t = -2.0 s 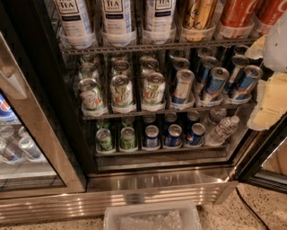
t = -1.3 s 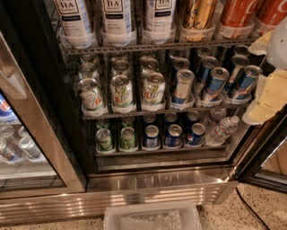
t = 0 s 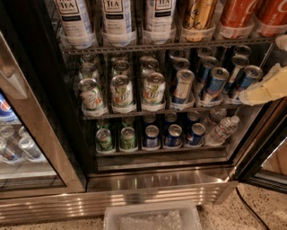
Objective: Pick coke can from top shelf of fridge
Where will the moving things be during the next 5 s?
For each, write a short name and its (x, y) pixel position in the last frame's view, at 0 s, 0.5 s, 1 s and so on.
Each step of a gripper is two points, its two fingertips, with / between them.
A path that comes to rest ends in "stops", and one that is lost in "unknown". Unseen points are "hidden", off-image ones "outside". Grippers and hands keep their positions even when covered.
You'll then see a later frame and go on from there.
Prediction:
robot gripper: (241, 97)/(277, 42) (238, 88)/(279, 35) (239, 85)/(281, 33) (232, 68)/(273, 22) (232, 37)/(263, 9) (228, 27)/(263, 2) (221, 21)/(259, 0) (217, 17)/(257, 0) (214, 20)/(257, 1) (212, 23)/(257, 2) (212, 21)/(256, 2)

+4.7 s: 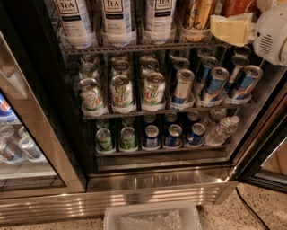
red coke can: (238, 13) (237, 14) (236, 14) (236, 14) (235, 14) (235, 14) (235, 14) (235, 13) (239, 4) (245, 9) (246, 15)
robot gripper: (211, 24)/(257, 3) (212, 20)/(256, 2) (213, 15)/(254, 1) (215, 12)/(252, 0) (216, 11)/(250, 0) (218, 9)/(248, 0) (219, 9)/(247, 0) (219, 7)/(248, 0) (225, 0)/(252, 0) (233, 0)/(258, 0) (235, 6)/(258, 2)

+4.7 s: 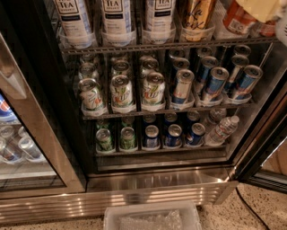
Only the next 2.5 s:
red coke can: (246, 10) (246, 18) (246, 25) (242, 35) (233, 51) (225, 73)
robot gripper: (236, 0)/(259, 0) (235, 8)/(258, 3) (235, 17)/(256, 6) (230, 30)/(252, 14) (216, 52)/(242, 34) (208, 75)/(235, 54)

